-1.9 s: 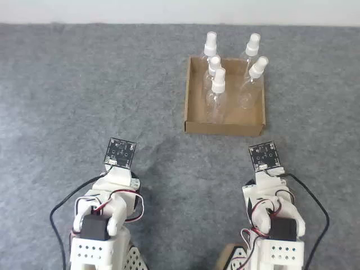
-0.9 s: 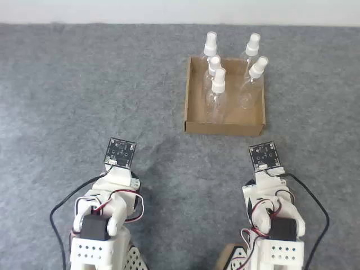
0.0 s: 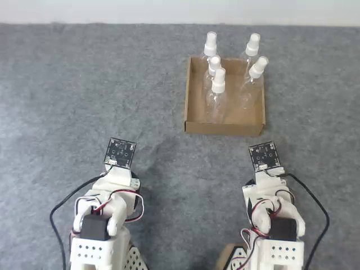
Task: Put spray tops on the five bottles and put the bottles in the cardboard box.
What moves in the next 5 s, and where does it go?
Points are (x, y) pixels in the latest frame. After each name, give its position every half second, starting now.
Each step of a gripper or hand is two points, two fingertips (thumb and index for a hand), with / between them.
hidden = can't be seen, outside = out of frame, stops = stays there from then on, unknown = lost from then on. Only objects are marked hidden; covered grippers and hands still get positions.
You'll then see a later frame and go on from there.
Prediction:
clear plastic bottle: (216, 107) (216, 107) (215, 107) hidden hidden hidden hidden hidden hidden (180, 149) (181, 149)
clear plastic bottle: (211, 89) (211, 89) hidden hidden hidden hidden hidden hidden hidden (202, 147) (202, 150)
clear plastic bottle: (208, 72) (208, 72) hidden hidden (234, 76) (236, 79) (237, 81) (236, 81) hidden hidden hidden
clear plastic bottle: (246, 70) (246, 70) (246, 70) (256, 51) (263, 44) (255, 94) (246, 129) (240, 137) hidden hidden (243, 149)
clear plastic bottle: (250, 92) (250, 92) hidden hidden (269, 62) (263, 100) (271, 120) (285, 121) (280, 137) (276, 152) (276, 151)
white spray top: (210, 56) (210, 56) (210, 56) hidden hidden hidden hidden (132, 99) (136, 113) (141, 128) (141, 128)
white spray top: (213, 76) (213, 76) hidden hidden hidden hidden hidden hidden hidden (170, 121) (170, 121)
white spray top: (217, 92) (217, 92) hidden hidden hidden hidden hidden hidden hidden (186, 131) (186, 131)
white spray top: (250, 56) (250, 56) (250, 56) (270, 37) (285, 28) (271, 75) (276, 96) (304, 87) (325, 94) (346, 101) (304, 61)
white spray top: (254, 78) (254, 78) (254, 78) (270, 52) (287, 35) (274, 82) (278, 98) (304, 85) (325, 94) (345, 103) (302, 70)
hand on the left: outside outside (222, 56)/(209, 29) (215, 39)/(200, 20) (198, 30)/(181, 20) (188, 69)/(172, 64) (165, 88)/(151, 90) (162, 84)/(148, 83) (223, 90)/(198, 67) (284, 96)/(249, 52) (252, 110)/(230, 83)
hand on the right: outside outside (265, 71)/(260, 23) (274, 43)/(272, 17) (286, 25)/(286, 15) (268, 69)/(265, 66) (271, 88)/(267, 85) (298, 79)/(298, 74) (317, 82)/(319, 89) (336, 86)/(339, 105) (290, 50)/(297, 49)

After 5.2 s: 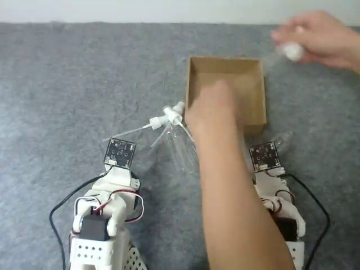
clear plastic bottle: (181, 149) (173, 151) stops
clear plastic bottle: (243, 149) (254, 133) hidden (258, 136) stops
white spray top: (186, 132) (182, 134) (178, 136) stops
white spray top: (287, 45) (309, 138) hidden (312, 137) stops
white spray top: (284, 56) (317, 155) hidden (317, 157) stops
hand on the left: (239, 115)/(222, 96) (250, 121)/(200, 93) outside outside outside outside outside outside outside outside outside
hand on the right: (272, 35)/(280, 27) (313, 125)/(314, 115) outside outside outside outside outside outside outside outside outside

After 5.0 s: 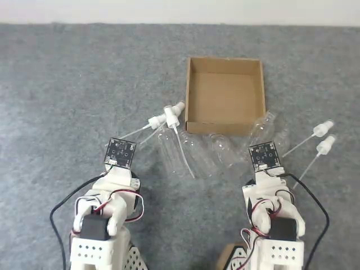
clear plastic bottle: (258, 136) (258, 136) (258, 136) (258, 136) (259, 138) (262, 142) (263, 142) (263, 142) (262, 142) stops
right gripper: (258, 165)/(263, 164) (258, 165)/(263, 164) (258, 165)/(263, 164) (258, 165)/(263, 164) (266, 163)/(271, 162) (281, 156)/(288, 156) (283, 145)/(294, 146) (274, 136)/(290, 137) (267, 130)/(287, 133) (262, 130)/(283, 134) (261, 131)/(280, 136)

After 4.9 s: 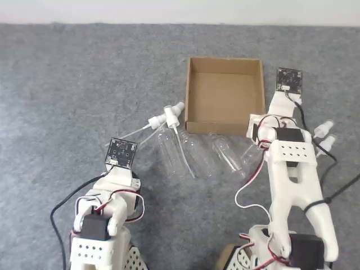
clear plastic bottle: (261, 143) (260, 142) (270, 129) hidden hidden (349, 177) hidden hidden hidden hidden hidden
left gripper: (121, 163)/(127, 164) (121, 163)/(127, 164) (121, 163)/(127, 164) (121, 163)/(127, 164) (121, 163)/(127, 164) (121, 164)/(127, 165) (85, 166)/(91, 166) (83, 162)/(89, 163) (99, 134)/(108, 138) (120, 113)/(132, 119) (136, 109)/(149, 116)
right gripper: (260, 132)/(281, 136) (263, 127)/(280, 133) (286, 116)/(302, 123) (336, 131)/(351, 138) (337, 148)/(352, 147) (337, 157)/(353, 153) (346, 161)/(359, 154) (350, 165)/(359, 159) (347, 167)/(358, 160) (343, 169)/(356, 161) (341, 170)/(355, 162)

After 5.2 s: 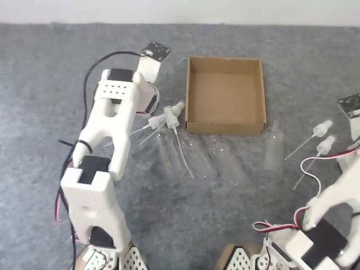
clear plastic bottle: (172, 152) (171, 153) (169, 159) stops
white spray top: (139, 129) (135, 130) (119, 134) (112, 160) hidden (122, 177) (122, 177) (123, 178) stops
white spray top: (178, 136) (179, 138) (176, 145) stops
left gripper: (141, 111)/(154, 119) (151, 116)/(159, 122) (128, 117)/(136, 120) (116, 140)/(124, 142) (123, 153)/(130, 155) (123, 154)/(131, 155) (123, 154)/(131, 155) (123, 154)/(131, 156) stops
right gripper: (341, 170)/(355, 162) (341, 170)/(355, 162) (341, 170)/(355, 162) (333, 170)/(348, 162) (326, 170)/(341, 162) (327, 170)/(341, 162) (329, 171)/(346, 163) (338, 171)/(353, 164) (348, 172)/(359, 164) (346, 171)/(359, 164) (338, 170)/(357, 161)

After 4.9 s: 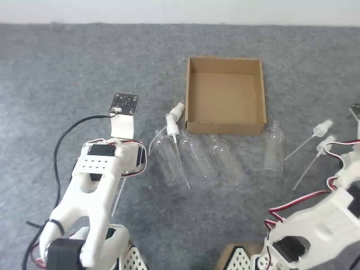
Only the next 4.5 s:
left gripper: (124, 156)/(132, 158) (124, 156)/(132, 158) (125, 156)/(135, 158) (124, 153)/(138, 155) (123, 147)/(137, 150) (121, 142)/(135, 144) (112, 148)/(127, 150) (113, 154)/(128, 156) (114, 156)/(129, 158) (115, 157)/(129, 159)
right gripper: (339, 170)/(358, 161) (330, 169)/(351, 160) (322, 168)/(343, 162) (327, 170)/(344, 166) (330, 170)/(347, 167) (333, 171)/(349, 167) (334, 172)/(350, 169) (331, 171)/(346, 168) (326, 169)/(342, 165) (322, 166)/(338, 161)

